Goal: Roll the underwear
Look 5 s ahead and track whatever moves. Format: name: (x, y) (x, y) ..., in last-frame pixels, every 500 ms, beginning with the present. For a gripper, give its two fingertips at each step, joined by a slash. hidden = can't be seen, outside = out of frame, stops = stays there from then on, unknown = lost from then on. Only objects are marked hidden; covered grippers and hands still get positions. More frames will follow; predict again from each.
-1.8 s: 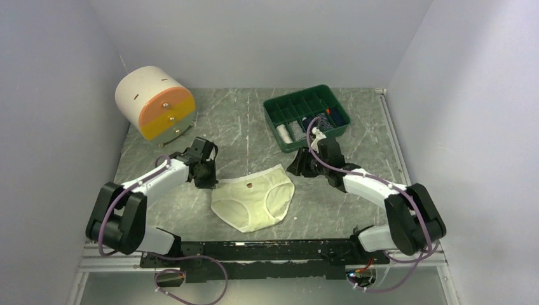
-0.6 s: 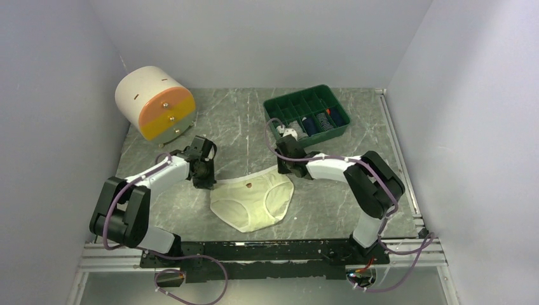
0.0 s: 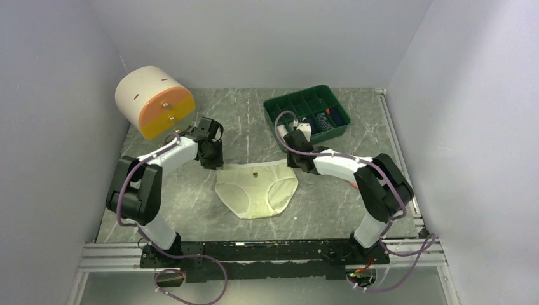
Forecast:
pale yellow underwear: (256, 188) (256, 188) (256, 188) (257, 191) (257, 196) stops
robot's left gripper: (216, 168)/(222, 167) (208, 172)/(224, 170) (207, 190)/(223, 185) (204, 190)/(221, 183) (205, 201)/(219, 193) (212, 198)/(220, 193) (215, 193)/(218, 191) stops
robot's right gripper: (291, 160)/(296, 161) (280, 168)/(288, 169) (258, 213)/(263, 211) (258, 215)/(262, 214) (256, 223)/(267, 219) (237, 177)/(250, 174) (222, 182)/(234, 180) (217, 178)/(228, 177) (219, 175)/(227, 174) (220, 173)/(225, 172) (222, 172)/(222, 172)

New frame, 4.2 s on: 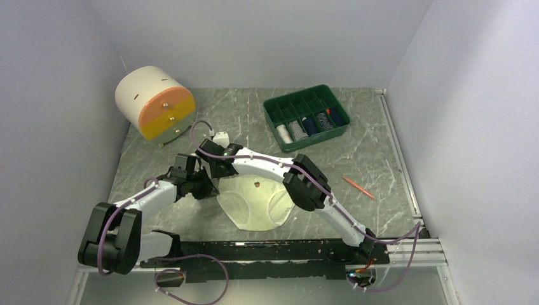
pale yellow underwear: (257, 199) (258, 198) (259, 198) (262, 198) (266, 198) (271, 198) (275, 197) stops
robot's left gripper: (218, 192)/(218, 192) (218, 192)/(218, 192) (219, 186)/(219, 186) (229, 185)/(229, 185) (254, 186)/(254, 186) (280, 189)/(280, 189) (295, 193)/(295, 193) (296, 199)/(304, 198) (270, 186)/(283, 186) (243, 204)/(258, 203) (251, 182)/(266, 183)
robot's right gripper: (218, 174)/(226, 173) (222, 172)/(224, 172) (224, 173)/(224, 173) (232, 167)/(232, 167) (250, 161)/(250, 161) (272, 163)/(272, 163) (286, 166)/(286, 166) (288, 162)/(291, 163) (288, 160)/(296, 163) (287, 172)/(288, 173) (285, 166)/(294, 168)

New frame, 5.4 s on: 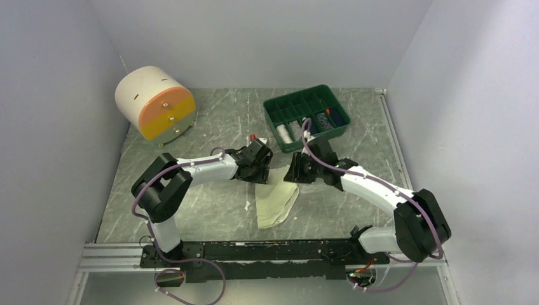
robot's left gripper: (252, 178)/(265, 180) (250, 176)/(260, 177) (248, 174)/(257, 175) (247, 171)/(261, 173) (242, 191)/(255, 192) (245, 189)/(258, 189) (245, 189)/(258, 189) (245, 189)/(258, 189) (244, 188)/(257, 188) (229, 184)/(243, 181) (222, 185)/(235, 181)
robot's right gripper: (285, 179)/(290, 179) (283, 197)/(286, 197) (286, 198)/(289, 199) (284, 179)/(295, 181) (291, 180)/(301, 184) (289, 181)/(296, 183) (289, 181)/(292, 183) (291, 182)/(294, 183) (290, 180)/(291, 181) (274, 177)/(275, 177) (259, 185)/(261, 185)

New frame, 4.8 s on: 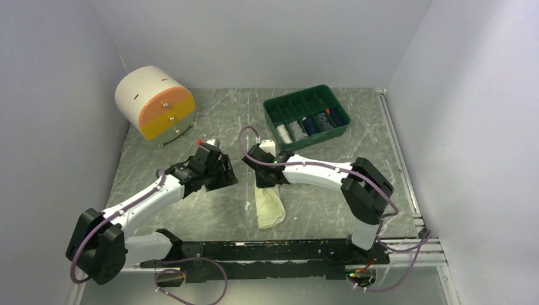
robot's left gripper: (223, 184)/(237, 180) (222, 186)/(235, 181) (234, 185)/(247, 181) (249, 178)/(261, 175) (255, 174)/(257, 173) (254, 172)/(260, 172) (234, 161)/(247, 159) (232, 169)/(244, 166) (240, 183)/(250, 180) (253, 176)/(260, 175) (256, 173)/(258, 173)
robot's right gripper: (263, 183)/(264, 183) (255, 187)/(259, 187) (262, 177)/(271, 177) (264, 191)/(269, 191) (261, 201)/(263, 201) (258, 204)/(262, 203) (252, 207)/(261, 204) (257, 207)/(267, 205) (265, 188)/(274, 189) (260, 190)/(261, 190) (255, 195)/(257, 195)

